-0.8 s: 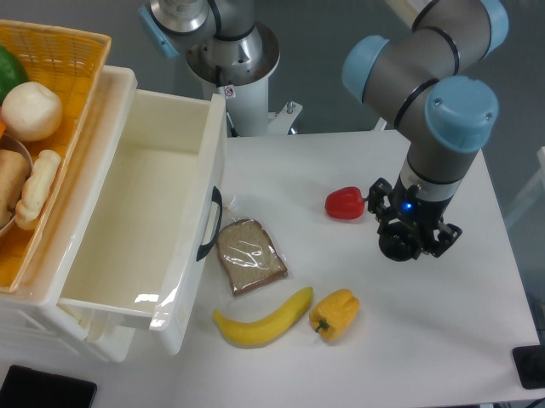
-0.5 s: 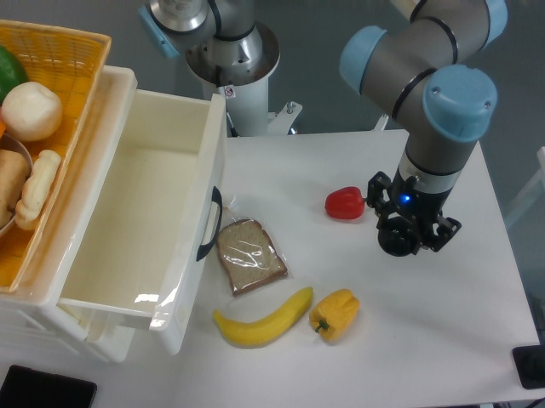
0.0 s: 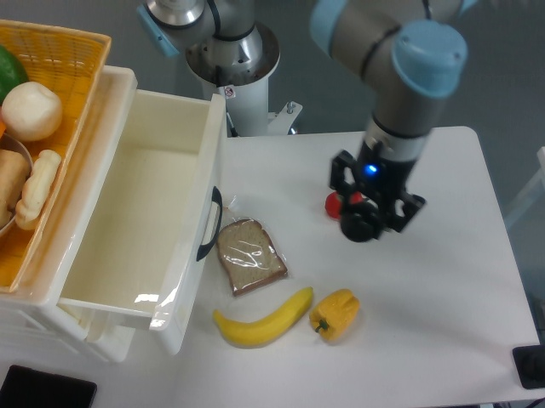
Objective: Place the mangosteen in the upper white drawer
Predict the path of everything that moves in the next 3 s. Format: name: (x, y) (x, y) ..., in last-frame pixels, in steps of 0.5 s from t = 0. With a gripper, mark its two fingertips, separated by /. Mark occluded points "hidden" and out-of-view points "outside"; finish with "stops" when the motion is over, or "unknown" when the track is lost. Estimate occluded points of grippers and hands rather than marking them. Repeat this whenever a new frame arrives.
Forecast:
dark round mangosteen: (359, 223) (263, 179) (184, 170) (152, 180) (134, 195) (136, 240) (135, 288)
gripper: (361, 226)/(360, 225) (260, 182)/(258, 181) (182, 168)/(180, 166) (142, 184)/(139, 180) (138, 201)/(133, 191) (152, 226)/(129, 182) (158, 226)/(132, 182)

